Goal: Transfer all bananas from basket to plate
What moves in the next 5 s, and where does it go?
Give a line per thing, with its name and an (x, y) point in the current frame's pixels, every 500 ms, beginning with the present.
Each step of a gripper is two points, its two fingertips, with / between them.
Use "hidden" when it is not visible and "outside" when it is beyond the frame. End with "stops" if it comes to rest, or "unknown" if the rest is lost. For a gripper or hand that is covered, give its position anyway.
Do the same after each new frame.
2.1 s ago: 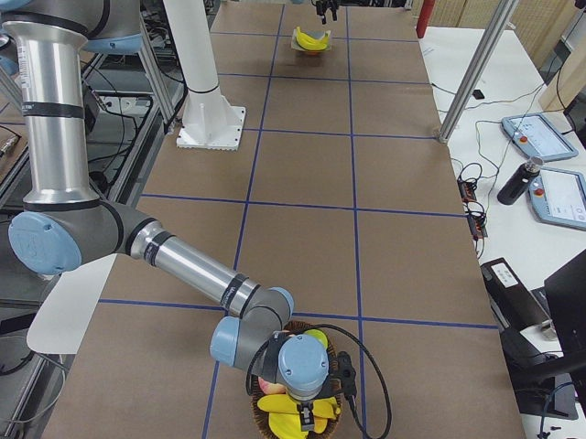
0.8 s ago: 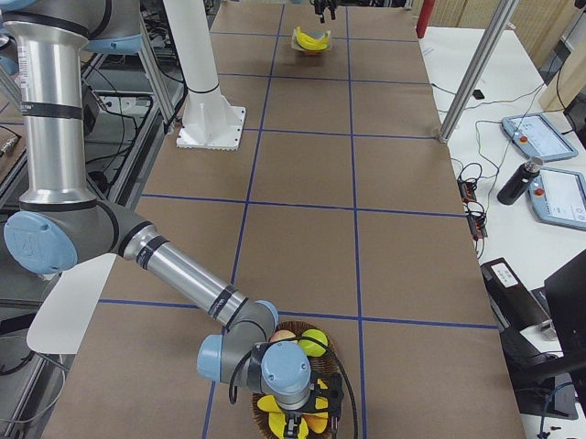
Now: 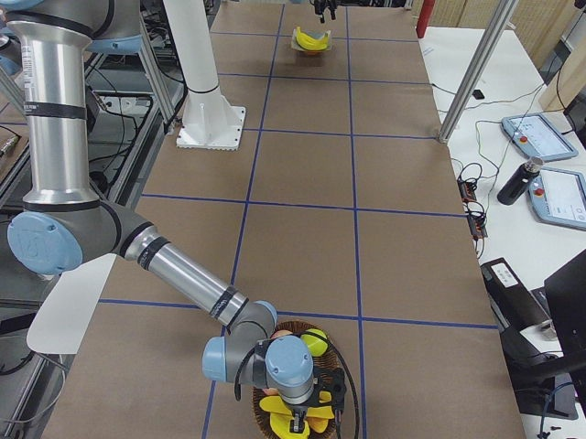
yellow banana: (297, 408) (317, 396) (343, 371) (367, 314) (384, 235) (390, 162) (370, 108) (360, 84) (352, 65) (347, 63) (343, 57)
robot's left gripper: (333, 21)/(323, 24) (333, 21)/(323, 24) (334, 22)/(324, 25) (342, 22)/(333, 25) (352, 27)/(343, 28) (349, 49)/(340, 46) (348, 52)/(339, 46) (342, 55)/(333, 48) (331, 64)/(321, 56) (327, 65)/(319, 58) (326, 65)/(322, 62)
robot's right gripper: (304, 399)/(302, 417) (322, 388)/(322, 406) (349, 368)/(349, 386) (376, 312)/(375, 328) (390, 230)/(387, 243) (390, 155)/(386, 166) (366, 100)/(363, 111) (352, 71)/(349, 82) (348, 57)/(344, 67) (344, 54)/(340, 65) (344, 54)/(339, 67)

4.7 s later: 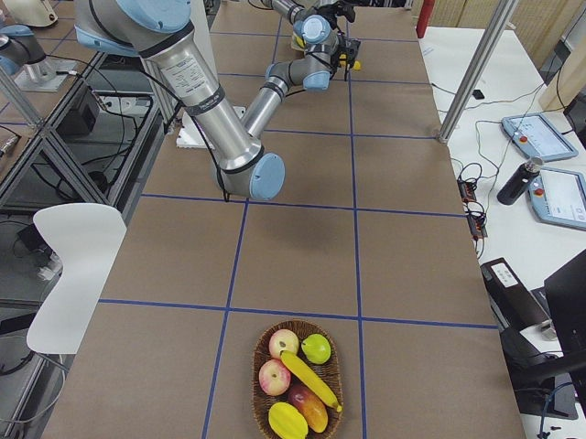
yellow banana: (345, 62) (342, 53) (338, 44) (334, 35) (330, 24) (325, 13) (323, 19) (318, 28) (311, 37) stops
robot's left gripper: (327, 65)/(321, 60) (326, 65)/(322, 61) (325, 62)/(322, 59) (331, 42)/(329, 41) (319, 28)/(316, 29) (317, 18)/(314, 21) (317, 20)/(313, 23) (314, 27)/(310, 30) (321, 26)/(311, 32) (339, 22)/(328, 28) (347, 15)/(336, 19)
robot's right gripper: (343, 55)/(340, 66) (345, 50)/(339, 68) (357, 56)/(349, 80) (368, 101)/(361, 123) (371, 136)/(367, 158) (372, 141)/(368, 163) (371, 143)/(367, 166) (372, 144)/(368, 166) (374, 146)/(370, 169) (376, 176)/(376, 200) (367, 239)/(374, 267)

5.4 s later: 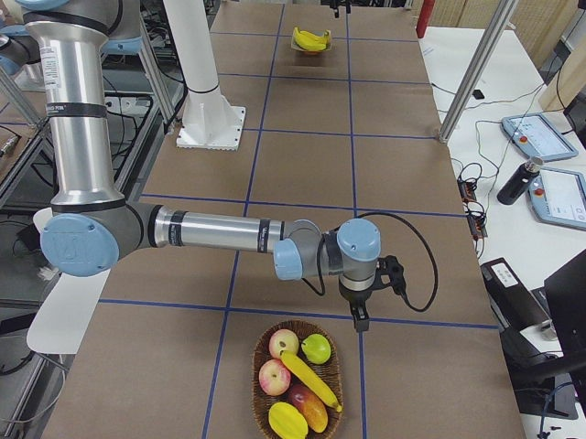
yellow banana: (311, 380) (311, 380) (311, 380) (311, 380) (314, 381) (318, 382) (324, 382) (330, 382) stops
wicker basket: (297, 382) (297, 382) (297, 382) (297, 382) (297, 382) (300, 383) (303, 383) (307, 384) stops
red-orange mango: (309, 408) (309, 408) (309, 408) (309, 408) (308, 409) (310, 409) (314, 409) (319, 409) stops
yellow starfruit: (287, 422) (287, 422) (287, 422) (287, 422) (287, 422) (290, 421) (294, 421) (298, 421) stops
robot's right gripper: (351, 291)/(359, 323) (337, 325)/(336, 360) (313, 339)/(304, 373) (297, 342)/(290, 372) (294, 341)/(289, 366) (292, 346)/(289, 362) (295, 347)/(293, 360) (306, 348)/(306, 361) (321, 346)/(321, 359) (325, 345)/(325, 359) (331, 343)/(331, 357)

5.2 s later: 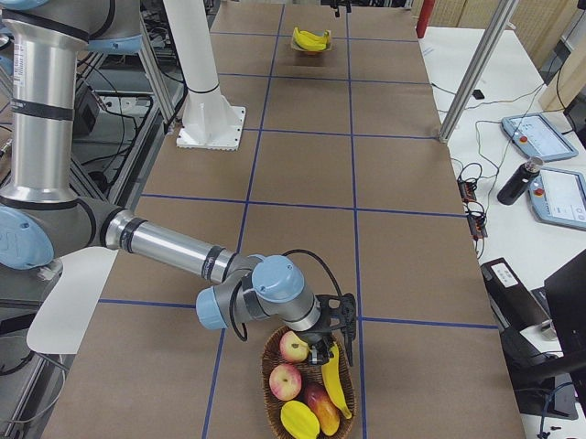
yellow banana: (334, 380) (335, 376) (340, 368) (346, 360) (357, 339) (375, 297) (390, 249) (384, 211) (376, 174) (367, 141) (358, 127)
robot's left gripper: (348, 14)/(337, 18) (348, 14)/(338, 18) (349, 14)/(338, 18) (349, 14)/(338, 19) (349, 14)/(338, 19) (353, 14)/(342, 18) (362, 18)/(353, 21) (363, 38)/(354, 38) (363, 51)/(353, 50) (358, 68)/(346, 67) (342, 79)/(324, 75)
robot's right gripper: (331, 341)/(331, 355) (337, 335)/(337, 349) (332, 336)/(331, 349) (342, 329)/(341, 343) (360, 296)/(360, 309) (380, 256)/(381, 268) (395, 213)/(396, 224) (397, 167)/(398, 177) (385, 128)/(385, 138) (375, 112)/(375, 121) (365, 100)/(364, 108)

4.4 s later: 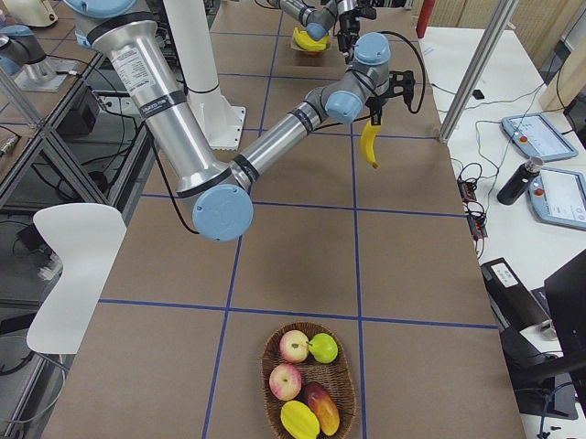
yellow banana: (369, 144) (360, 130) (351, 119) (346, 116) (341, 112) (340, 106) (339, 102) (338, 99) (336, 97) (328, 96) (320, 95)
robot's left gripper: (360, 66)/(348, 65) (345, 77)/(328, 74) (337, 82)/(318, 77) (348, 79)/(328, 76) (357, 72)/(337, 70) (358, 74)/(339, 74) (353, 79)/(334, 79) (351, 81)/(332, 80) (350, 83)/(330, 81) (345, 86)/(326, 84) (337, 92)/(321, 90)
robot's right gripper: (377, 114)/(377, 123) (366, 101)/(366, 110) (357, 90)/(356, 99) (351, 87)/(349, 96) (347, 86)/(345, 95) (344, 79)/(343, 87) (343, 74)/(341, 82) (340, 71)/(339, 80) (338, 68)/(336, 77) stops

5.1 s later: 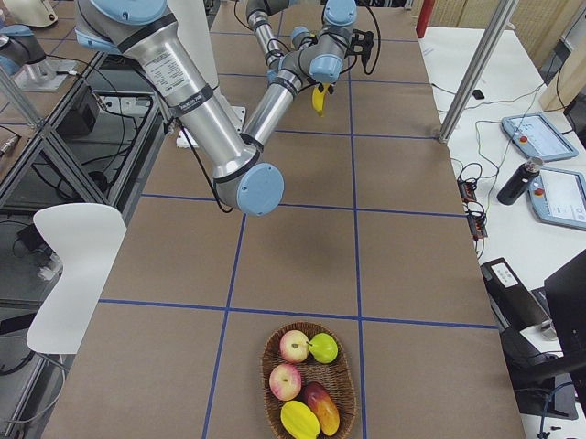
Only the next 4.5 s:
yellow banana: (319, 95) hidden hidden hidden (314, 25) (320, 18) (331, 7) (331, 8) (326, 17) (321, 24)
robot's left gripper: (334, 93)/(322, 92) (330, 95)/(322, 94) (328, 93)/(321, 92) (322, 77)/(316, 77) (324, 44)/(319, 44) (330, 13)/(326, 13) (338, 8)/(333, 11) (337, 10)/(330, 14) (325, 25)/(318, 28) (324, 27)/(317, 29)
robot's right gripper: (336, 65)/(335, 73) (339, 59)/(337, 76) (358, 67)/(353, 92) (376, 108)/(372, 134) (383, 151)/(382, 177) (378, 188)/(381, 215) (378, 200)/(382, 228) stops

